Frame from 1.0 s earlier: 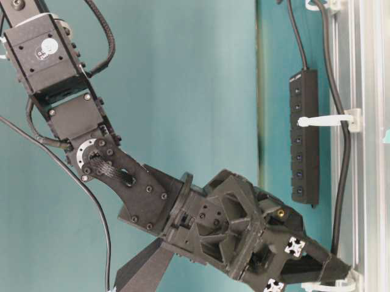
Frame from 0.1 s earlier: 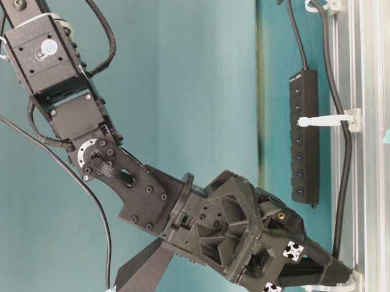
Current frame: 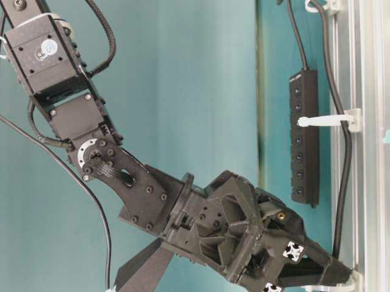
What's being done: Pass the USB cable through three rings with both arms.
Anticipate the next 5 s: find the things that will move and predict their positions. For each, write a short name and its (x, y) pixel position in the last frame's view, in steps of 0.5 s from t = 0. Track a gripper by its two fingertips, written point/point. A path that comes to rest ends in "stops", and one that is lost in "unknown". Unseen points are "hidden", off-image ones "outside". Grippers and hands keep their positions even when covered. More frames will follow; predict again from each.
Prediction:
black robot gripper: (350, 275)/(352, 271) (350, 277)/(352, 273) (350, 277)/(352, 273) (356, 273)/(358, 269) (362, 255)/(364, 251) (313, 210)/(316, 206) (277, 174)/(282, 169) (241, 138)/(247, 133) (220, 106)/(227, 99) (207, 77)/(216, 67) (195, 49)/(205, 35)

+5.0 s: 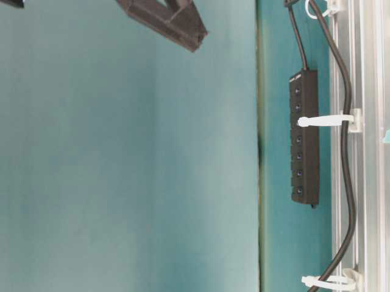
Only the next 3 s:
black robot gripper: (195, 49)/(205, 35) (186, 32)/(195, 13) (184, 28)/(192, 7) (184, 27)/(192, 5) (184, 26)/(192, 3) (180, 29)/(186, 5) (140, 46)/(145, 38)

